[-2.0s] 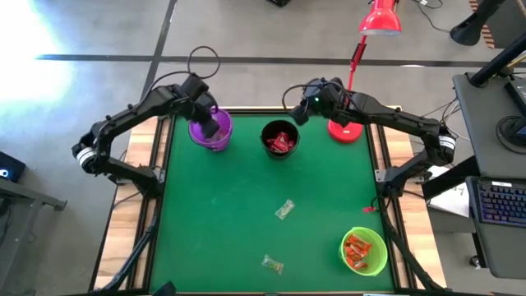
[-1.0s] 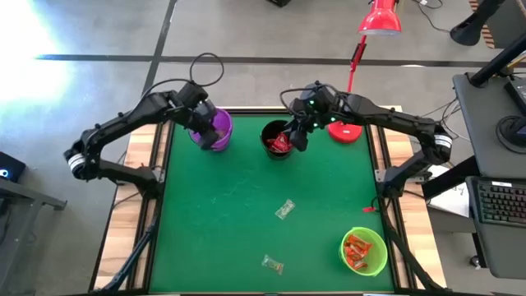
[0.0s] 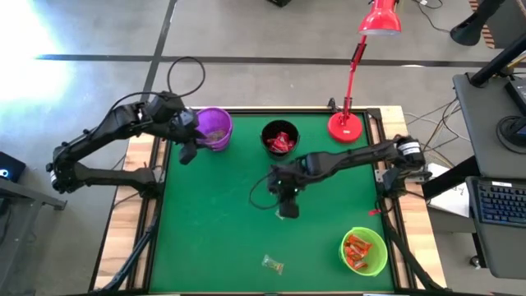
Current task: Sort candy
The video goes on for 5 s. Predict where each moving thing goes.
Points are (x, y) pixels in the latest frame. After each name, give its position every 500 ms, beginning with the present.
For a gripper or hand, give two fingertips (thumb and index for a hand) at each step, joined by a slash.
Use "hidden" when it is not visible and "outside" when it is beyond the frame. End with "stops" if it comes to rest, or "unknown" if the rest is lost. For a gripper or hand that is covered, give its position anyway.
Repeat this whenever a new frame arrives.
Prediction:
clear-wrapped candy: (284, 209) hidden hidden hidden hidden hidden (225, 149) (223, 144) (221, 140) (220, 138) (223, 134)
robot's left gripper: (206, 139)/(208, 146) (205, 140)/(207, 147) (204, 141)/(206, 148) (204, 141)/(206, 148) (205, 143)/(205, 150) (212, 147)/(212, 154) (218, 144)/(217, 152) (226, 142)/(225, 150) (232, 138)/(231, 145) (233, 141)/(233, 143) (232, 137)/(232, 138)
robot's right gripper: (277, 202)/(277, 196) (282, 206)/(282, 201) (283, 212)/(282, 204) (290, 214)/(288, 207) (286, 214)/(286, 213) (256, 197)/(256, 197) (234, 161)/(235, 161) (230, 145)/(230, 144) (230, 145)/(230, 145) (232, 145)/(232, 145) (232, 140)/(234, 136)

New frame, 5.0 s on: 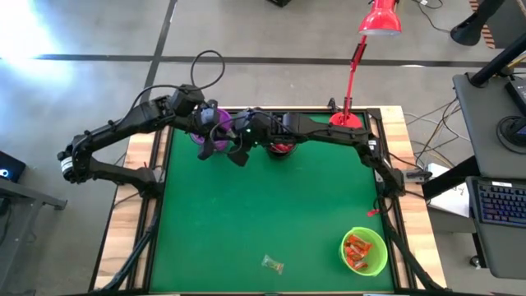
robot's left gripper: (232, 137)/(232, 138) (208, 123)/(208, 124) (209, 128)/(210, 129) (212, 125)/(213, 129) (206, 127)/(208, 133) (202, 132)/(203, 138) (200, 136)/(201, 142) (204, 142)/(205, 146) stops
robot's right gripper: (232, 140)/(234, 136) (237, 142)/(241, 134) (241, 143)/(244, 136) (250, 148)/(254, 141) (254, 167)/(258, 161) (259, 205)/(261, 198) (256, 224)/(259, 217) (281, 226)/(284, 216) (281, 251)/(282, 241) (269, 262)/(273, 253) (272, 266)/(276, 259)

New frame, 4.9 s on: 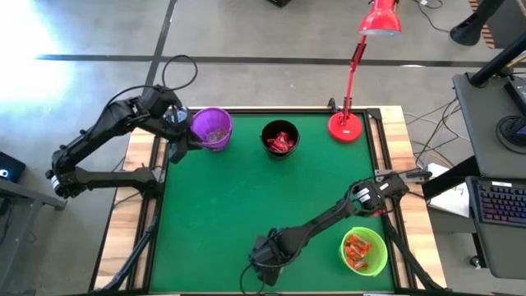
clear-wrapped candy: hidden (269, 261) (253, 222) (238, 184) (225, 152) (226, 148) (225, 145) (224, 143) hidden hidden (215, 136)
robot's left gripper: (202, 143)/(202, 148) (203, 150)/(202, 154) (206, 155)/(204, 159) (216, 151)/(212, 158) (225, 149)/(222, 155) (229, 147)/(227, 150) (228, 149)/(228, 149) (229, 147)/(229, 147) (227, 137)/(227, 137) (210, 122)/(210, 122) (210, 122)/(211, 125)
robot's right gripper: (272, 267)/(276, 258) (267, 259)/(267, 258) (240, 222)/(240, 222) (228, 174)/(228, 174) (228, 156)/(228, 155) (229, 152)/(229, 152) (229, 149)/(229, 149) (230, 145)/(231, 142) (237, 146)/(240, 138) (256, 150)/(260, 142) (260, 151)/(263, 144)

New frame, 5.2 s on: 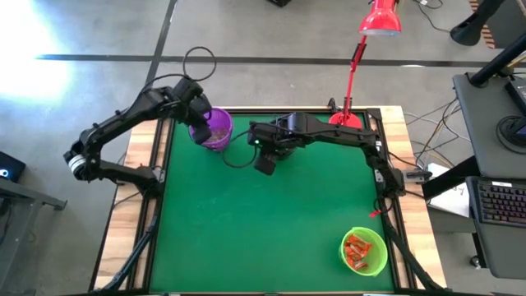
robot's left gripper: (208, 122)/(210, 126) (189, 119)/(191, 124) (168, 135)/(170, 139) (165, 145)/(165, 149) (180, 154)/(180, 158) (178, 145)/(179, 148) (188, 151)/(190, 152) (189, 141)/(190, 143) (177, 135)/(177, 138) (179, 136)/(180, 139) (180, 138)/(181, 141)
robot's right gripper: (262, 151)/(265, 144) (288, 142)/(293, 135) (311, 160)/(314, 151) (315, 206)/(315, 196) (308, 239)/(307, 230) (310, 235)/(311, 229) (313, 236)/(312, 229) (355, 236)/(349, 228) (376, 238)/(368, 232) (375, 240)/(367, 235) (359, 233)/(353, 227)

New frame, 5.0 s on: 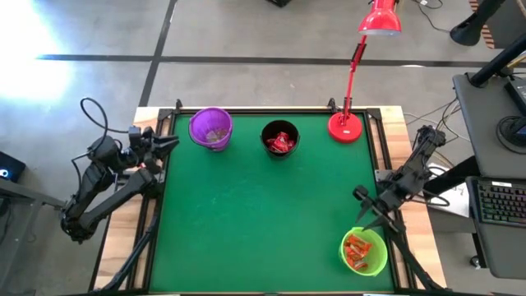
robot's left gripper: (180, 138)/(181, 141) (182, 140)/(182, 143) (183, 141)/(184, 144) (184, 142)/(184, 145) (183, 140)/(183, 143) (180, 131)/(181, 134) (195, 131)/(196, 134) (199, 137)/(201, 140) stops

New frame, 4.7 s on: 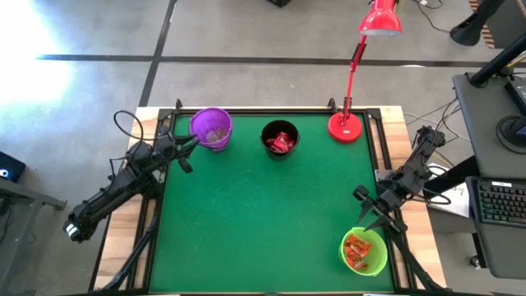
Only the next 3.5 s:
gloved hand: outside outside outside (524, 258)/(505, 240) (519, 244)/(501, 232) stops

